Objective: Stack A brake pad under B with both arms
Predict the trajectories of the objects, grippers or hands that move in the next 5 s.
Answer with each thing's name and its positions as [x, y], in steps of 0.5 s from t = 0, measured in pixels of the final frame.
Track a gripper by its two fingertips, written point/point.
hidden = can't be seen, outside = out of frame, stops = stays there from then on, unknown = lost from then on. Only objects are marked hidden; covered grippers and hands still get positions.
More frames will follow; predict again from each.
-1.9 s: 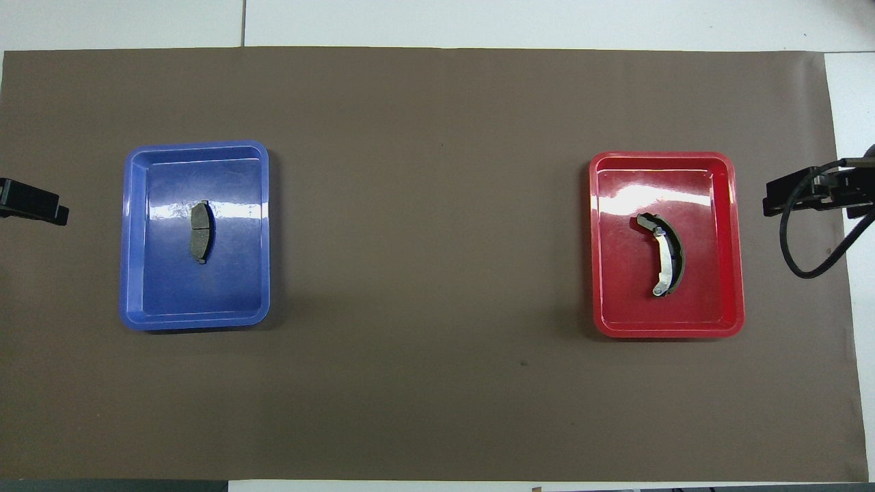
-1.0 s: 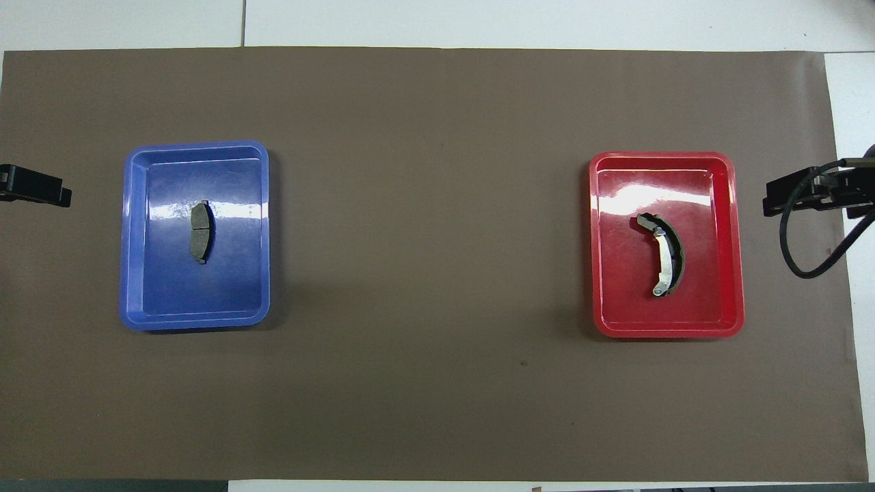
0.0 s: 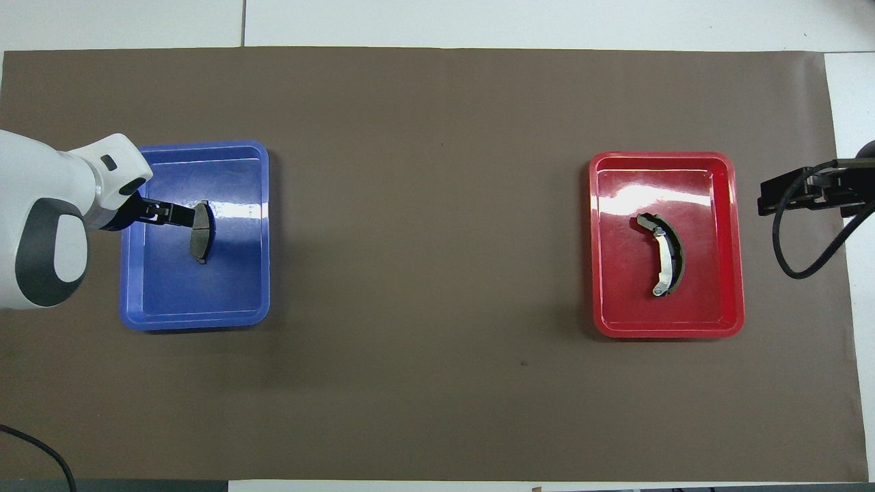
small dark brake pad: [201, 231] [201, 231] [201, 231] [197, 230] [184, 215] [266, 206] [365, 220] hidden [399, 228] stops
curved silver and black brake shoe: [663, 254] [663, 254] [663, 254] [663, 254] [663, 254] [663, 254] [666, 247] [671, 238] [665, 230] [606, 226] [507, 224]
robot's left gripper: [182, 215]/[129, 208] [209, 230]/[163, 225] [211, 231]/[174, 227] [205, 226]/[185, 224] [191, 215]/[171, 213] [266, 195]/[246, 194] [370, 210]/[351, 211] [414, 217]/[395, 218] [409, 223]/[386, 224] [336, 203]/[299, 206] [201, 196]/[144, 200]
robot's right gripper: [846, 207]/[767, 205] [771, 213]/[704, 215] [703, 226]/[650, 230] [697, 241]/[648, 245] [691, 245]/[645, 250] [683, 246]/[650, 250] [682, 240]/[660, 242] [691, 226]/[668, 229] [684, 223]/[661, 225] [634, 213]/[611, 215] [526, 223]/[502, 225]

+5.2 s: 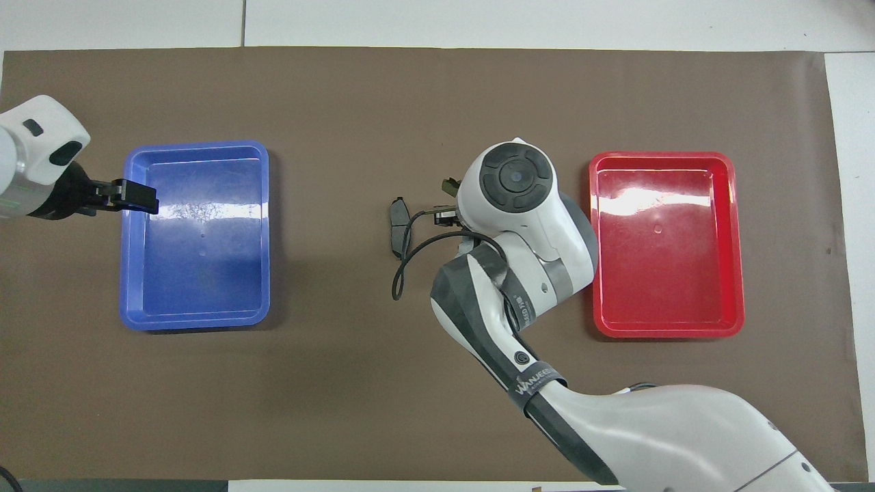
curved silver and black brake shoe: [468, 223] hidden hidden hidden hidden hidden hidden hidden hidden hidden [402, 228]
robot's left gripper: [149, 203]/[89, 205] [59, 210]/outside [28, 211]/outside [30, 210]/outside [47, 208]/outside [51, 219]/outside [41, 228]/outside stops
robot's right gripper: [486, 218]/[463, 219] [442, 222]/[421, 223] [424, 228]/[403, 229] [421, 225]/[400, 226] [417, 220]/[396, 221] [424, 223]/[404, 224] [423, 220]/[402, 222] [423, 220]/[402, 222] [431, 220]/[389, 224] [479, 184]/[428, 182] [649, 155]/[591, 145]

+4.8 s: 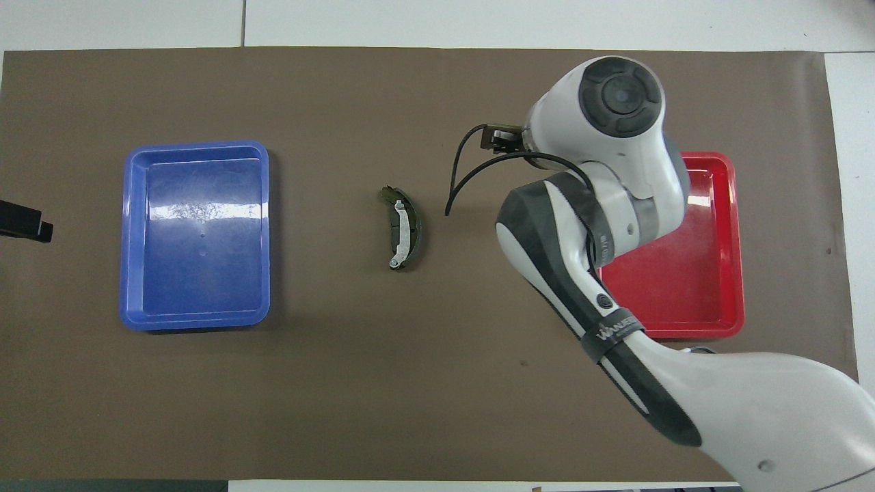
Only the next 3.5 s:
robot's right gripper: [563, 155]/[509, 144] [726, 169]/[663, 160] [816, 187]/[742, 177] [836, 208]/[758, 205] [839, 205]/[760, 205] [848, 207]/[767, 210] stops

